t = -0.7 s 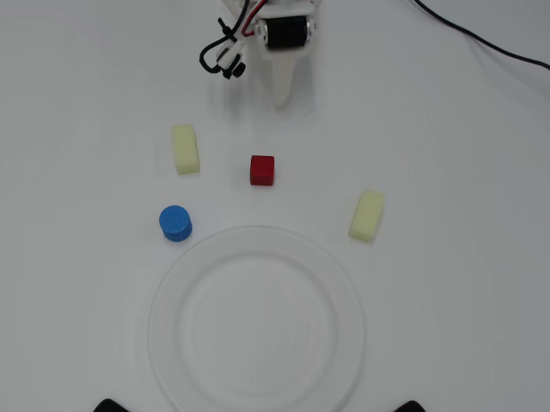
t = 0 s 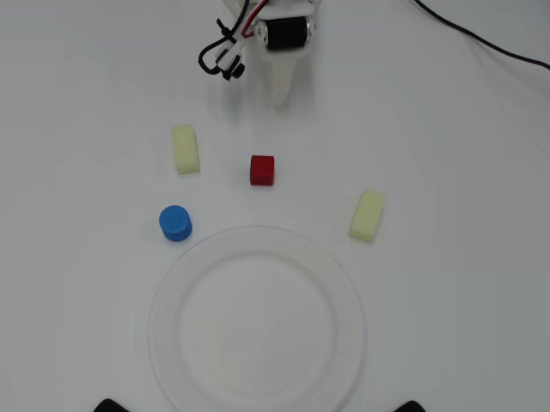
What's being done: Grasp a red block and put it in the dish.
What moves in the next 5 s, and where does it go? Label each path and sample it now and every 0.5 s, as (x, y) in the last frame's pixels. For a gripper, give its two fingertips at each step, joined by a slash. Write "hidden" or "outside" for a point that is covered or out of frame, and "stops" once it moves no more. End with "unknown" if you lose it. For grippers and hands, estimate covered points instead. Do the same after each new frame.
red block: (262, 170) (262, 170) (262, 170) (262, 170) (262, 169) (260, 164) (260, 186) (262, 244) (261, 286) (258, 304) (258, 304)
white robot gripper: (280, 106)/(279, 103) (287, 137)/(283, 121) (287, 168)/(281, 142) (271, 192)/(267, 161) (267, 192)/(264, 163) (264, 182)/(262, 162) (263, 202)/(262, 186) (265, 260)/(263, 241) (265, 298)/(263, 274) (266, 299)/(263, 271) (278, 221)/(270, 185)

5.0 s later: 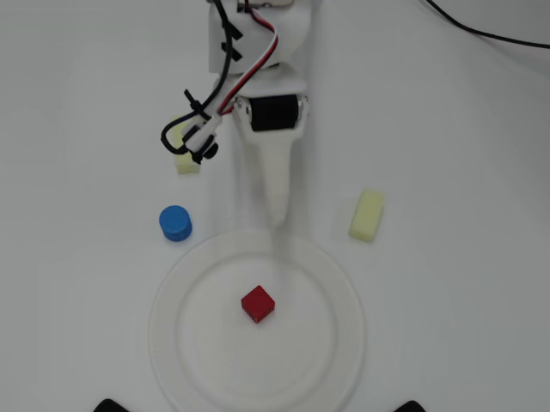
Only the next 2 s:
white robot gripper: (278, 225)/(270, 188) (283, 173)/(277, 140) (286, 126)/(282, 103) (281, 109)/(281, 104) (280, 106)/(280, 103)

